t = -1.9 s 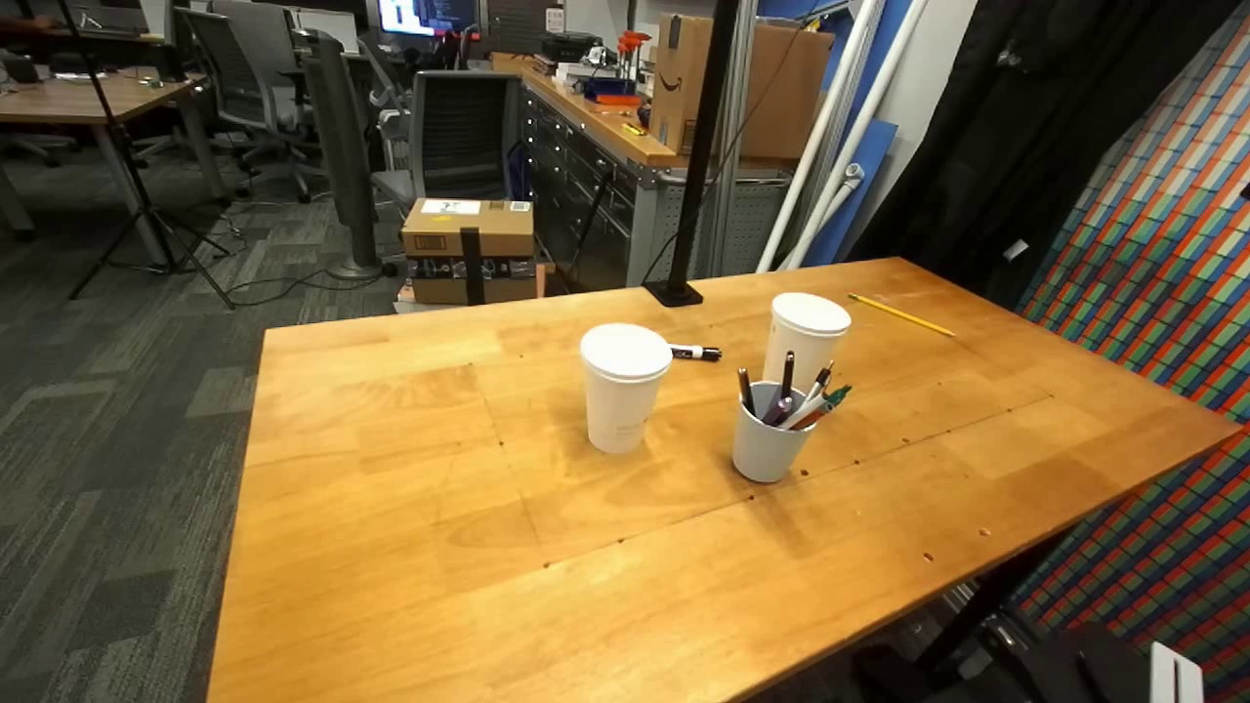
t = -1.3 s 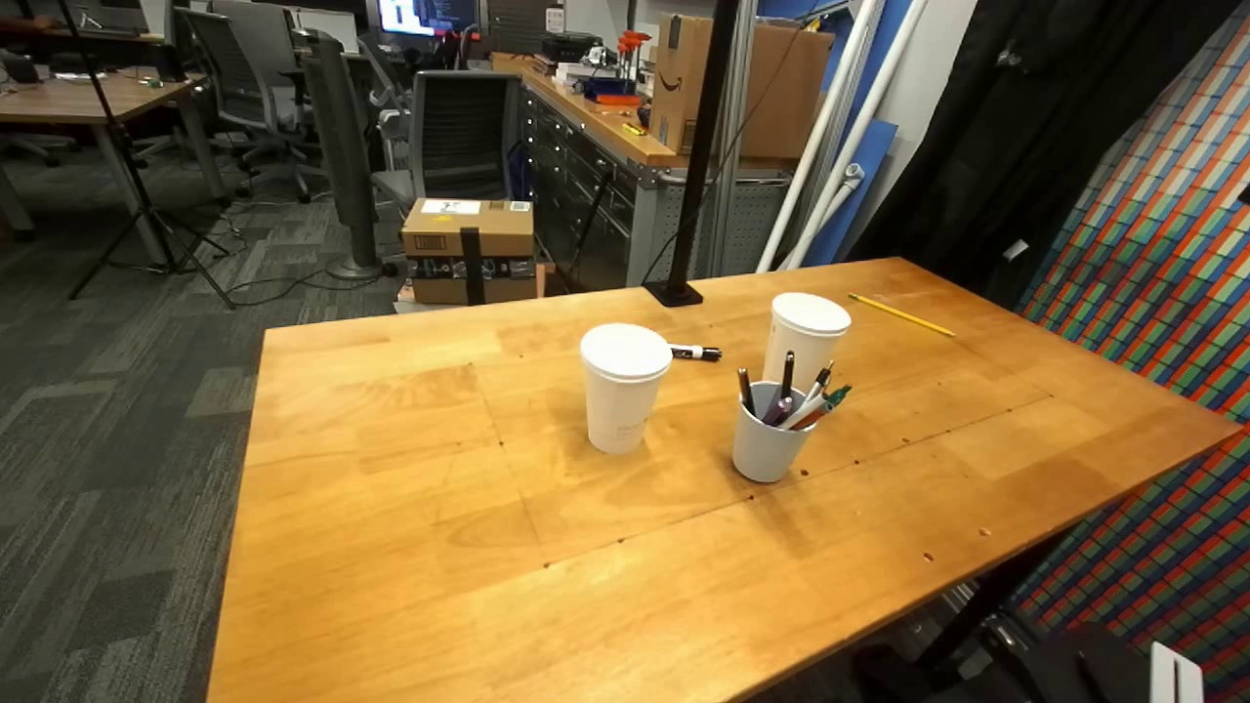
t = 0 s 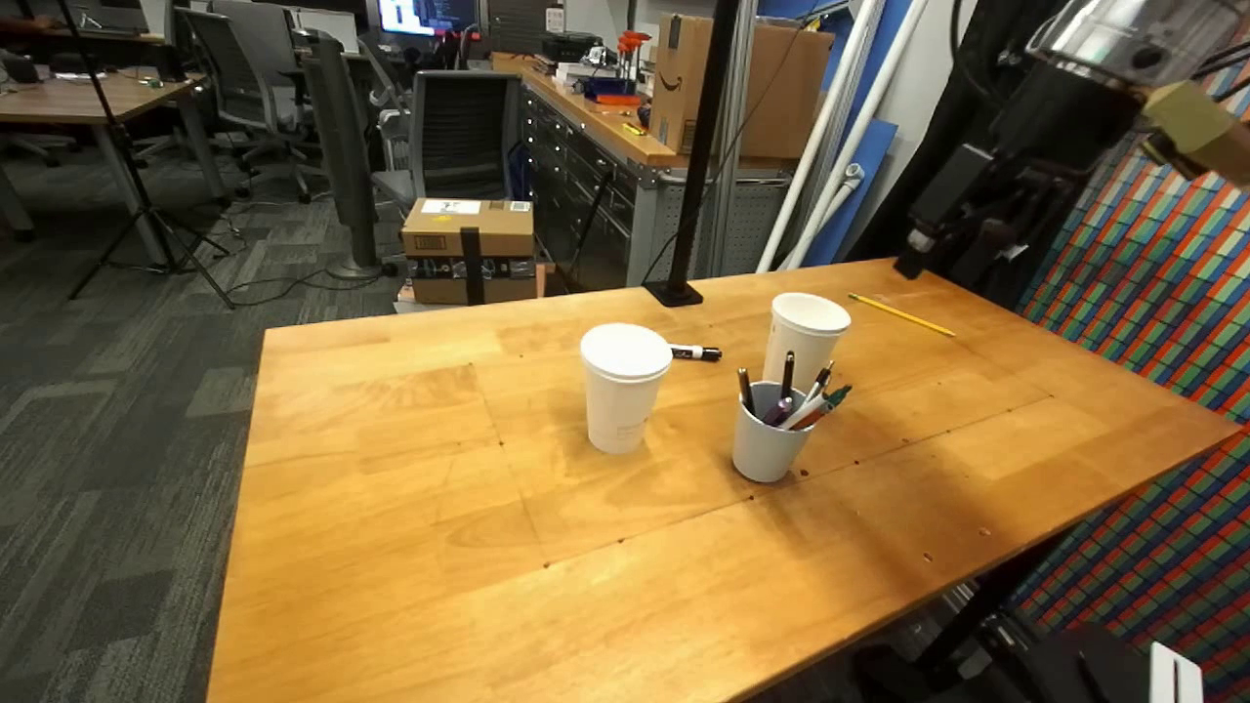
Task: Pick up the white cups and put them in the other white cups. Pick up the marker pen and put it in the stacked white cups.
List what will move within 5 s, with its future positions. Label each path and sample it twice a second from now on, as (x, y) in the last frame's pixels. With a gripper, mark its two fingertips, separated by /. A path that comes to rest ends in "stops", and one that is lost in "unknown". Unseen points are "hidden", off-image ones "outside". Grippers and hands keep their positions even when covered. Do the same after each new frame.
gripper: (960, 279)/(908, 276) (854, 303)/(812, 310) (787, 296)/(754, 312) (791, 270)/(761, 287) (842, 264)/(811, 280) (828, 287)/(797, 308) (822, 304)/(791, 326) (821, 319)/(789, 341) (808, 333)/(775, 353) (798, 347)/(772, 365) (786, 360)/(778, 366)

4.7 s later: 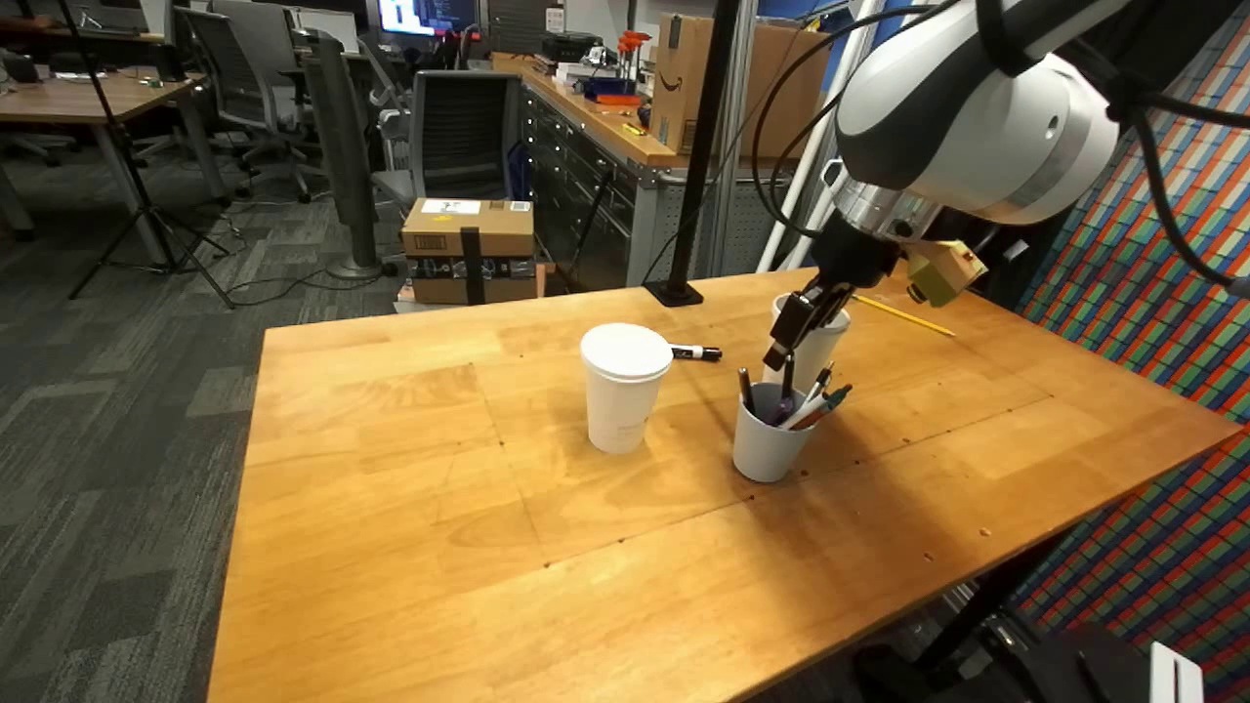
white paper cups: (803, 348) (801, 353) (803, 336) (806, 273) (816, 217) (785, 206) (686, 232) (643, 252) (638, 268) (633, 284) (623, 271)
gripper: (793, 352)/(773, 366) (784, 360)/(782, 362) (786, 344)/(783, 346) (790, 271)/(788, 273) (813, 215)/(811, 216) (772, 205)/(769, 207) (648, 241)/(644, 244) (597, 275)/(592, 279) (608, 296)/(605, 300) (610, 299)/(607, 302) (599, 284)/(596, 287)

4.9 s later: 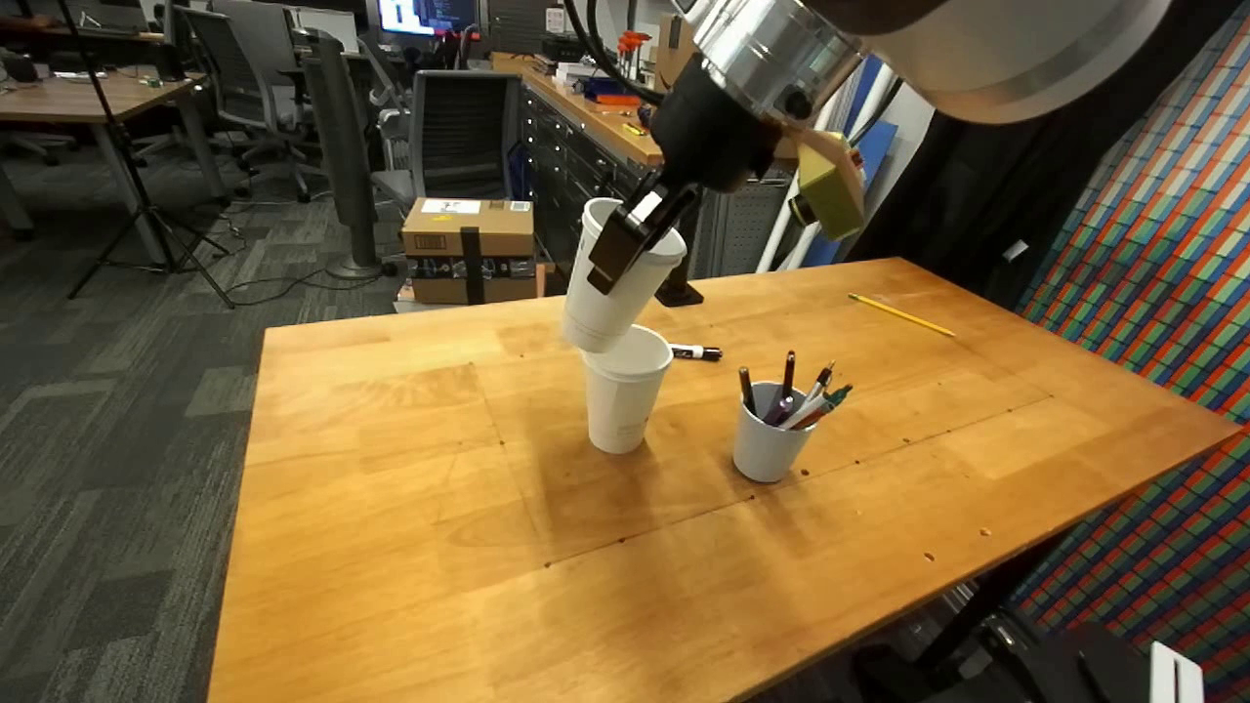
white paper cups: (621, 273) (637, 257) (643, 252) (654, 260) (676, 271) (676, 281) (664, 287) (653, 293) (639, 284) (631, 269) (632, 287)
gripper: (599, 286)/(597, 289) (619, 268)/(616, 270) (623, 263)/(621, 265) (631, 274)/(628, 277) (658, 286)/(656, 290) (667, 299)/(665, 303) (640, 317)/(638, 321) (633, 320)/(630, 324) (617, 303)/(614, 307) (608, 280)/(605, 283) (620, 273)/(616, 277)

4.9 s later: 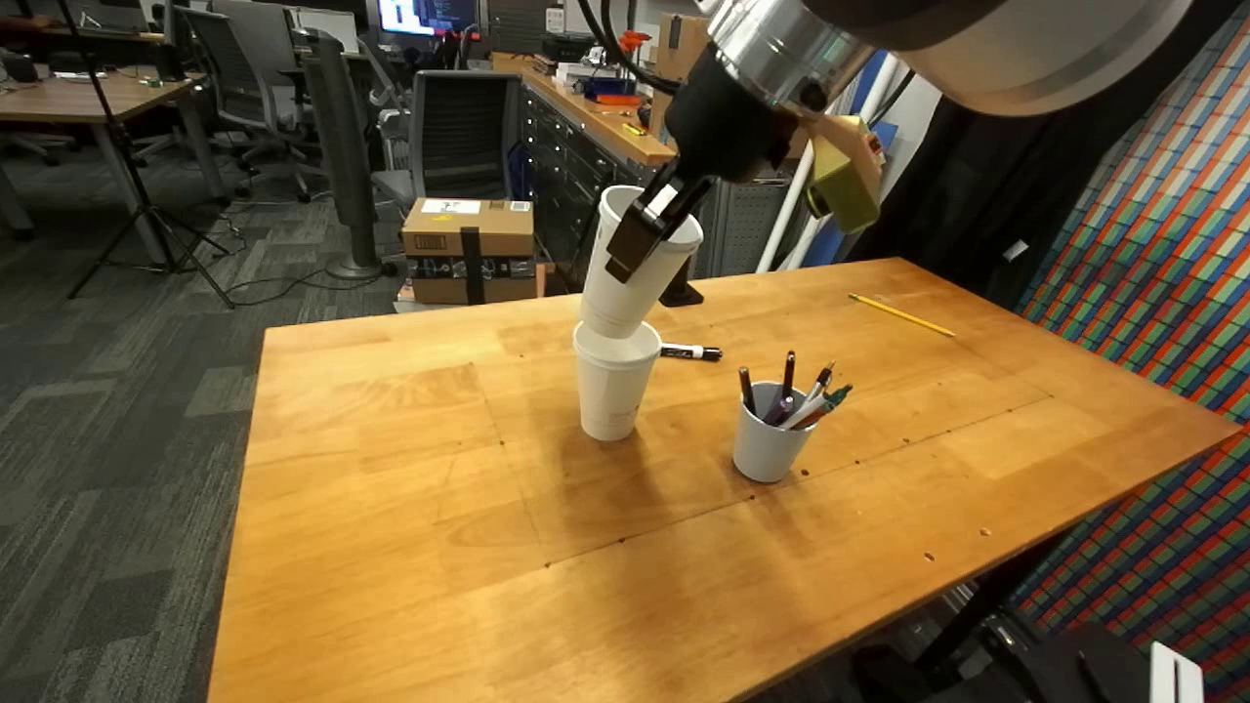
white paper cups: (639, 262) (615, 359) stops
gripper: (617, 273)/(614, 276) (631, 264)/(611, 285) (651, 247)/(613, 287) (696, 234)/(658, 267) (719, 234)/(691, 265) (685, 247)/(660, 272) (636, 269)/(612, 293) (666, 268)/(651, 295) (704, 272)/(692, 298) (716, 295)/(710, 321) (707, 312)/(701, 338)

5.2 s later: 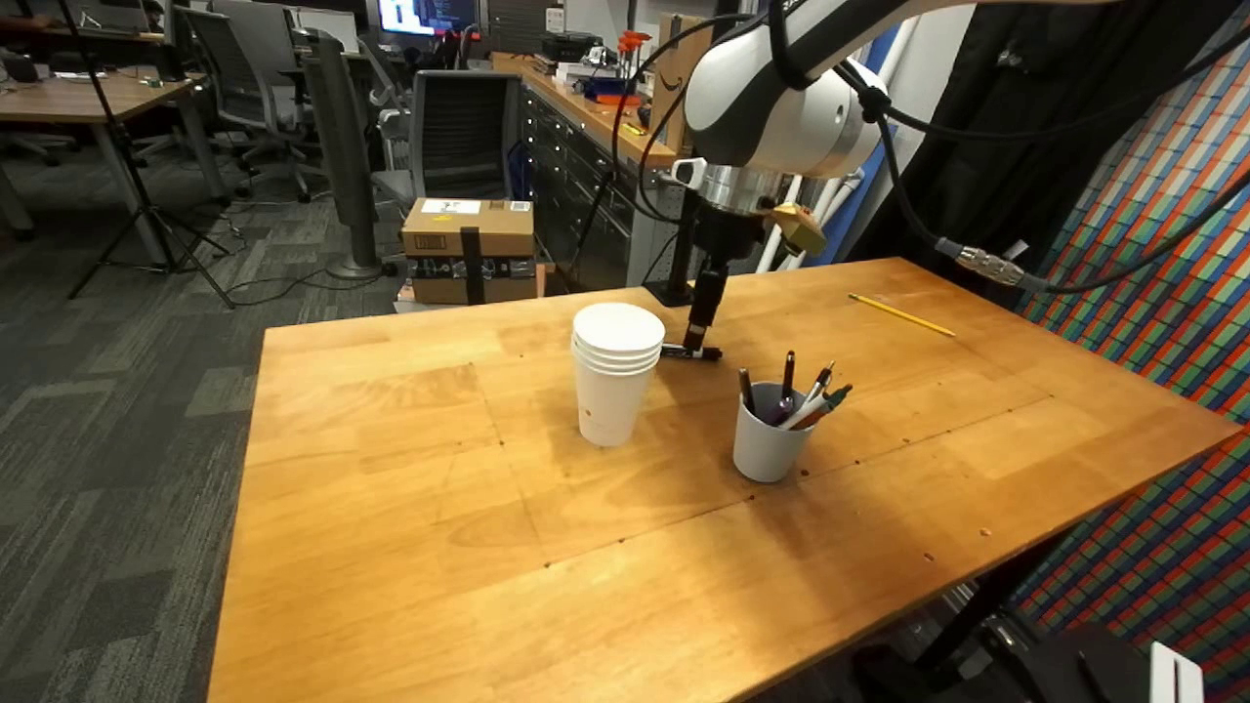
black and white marker pen: (682, 351) (682, 351) (682, 351) (682, 351) (682, 351) (680, 353) (677, 337) (673, 317) (665, 274) (656, 226) (648, 178)
gripper: (699, 321)/(694, 348) (689, 336)/(683, 363) (689, 340)/(683, 367) (690, 346)/(684, 374) (687, 351)/(682, 376) (686, 353)/(684, 362) (686, 354)/(684, 360) (682, 330)/(679, 336) (671, 266)/(666, 270) (656, 213)/(648, 214) (655, 189)/(646, 188)

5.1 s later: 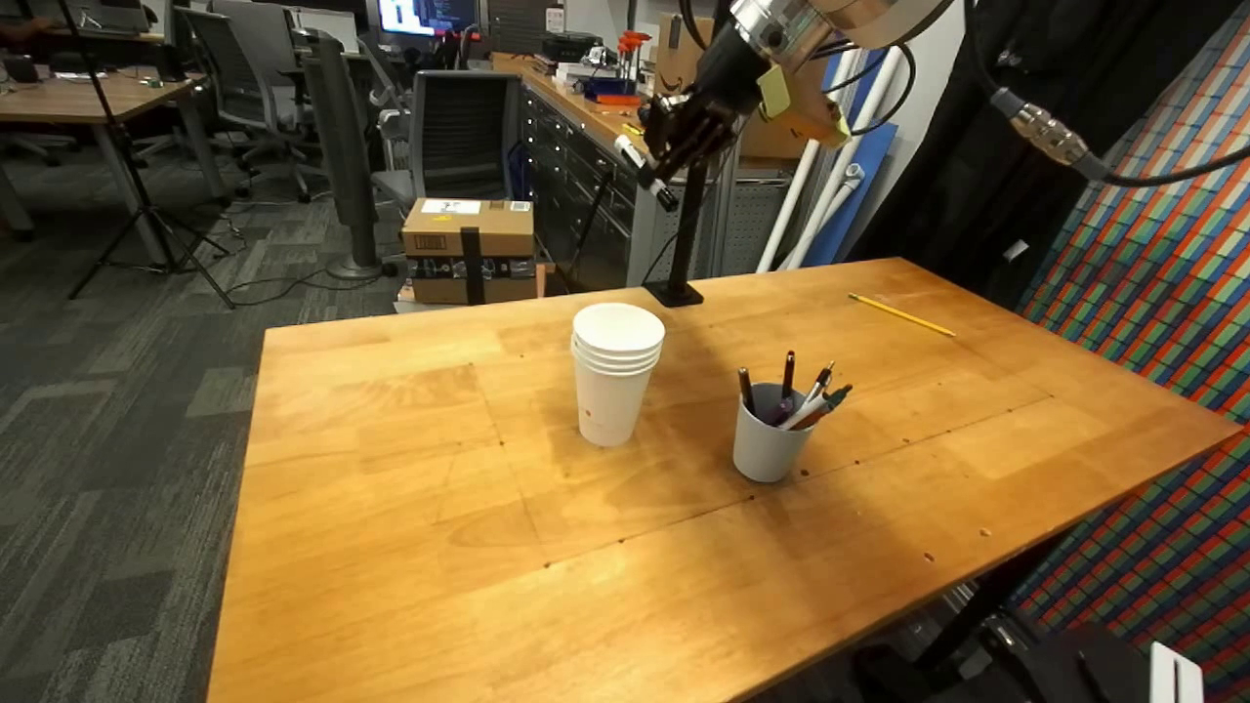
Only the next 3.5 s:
black and white marker pen: (646, 172) (644, 192) (641, 212) (631, 232) (617, 247) (608, 294) (609, 354) (609, 369)
gripper: (655, 186)/(645, 184) (649, 193)/(637, 192) (648, 228)/(637, 227) (637, 244)/(625, 245) (629, 263)/(616, 265) (605, 266)/(591, 267) (627, 264)/(577, 270) (657, 264)/(590, 270)

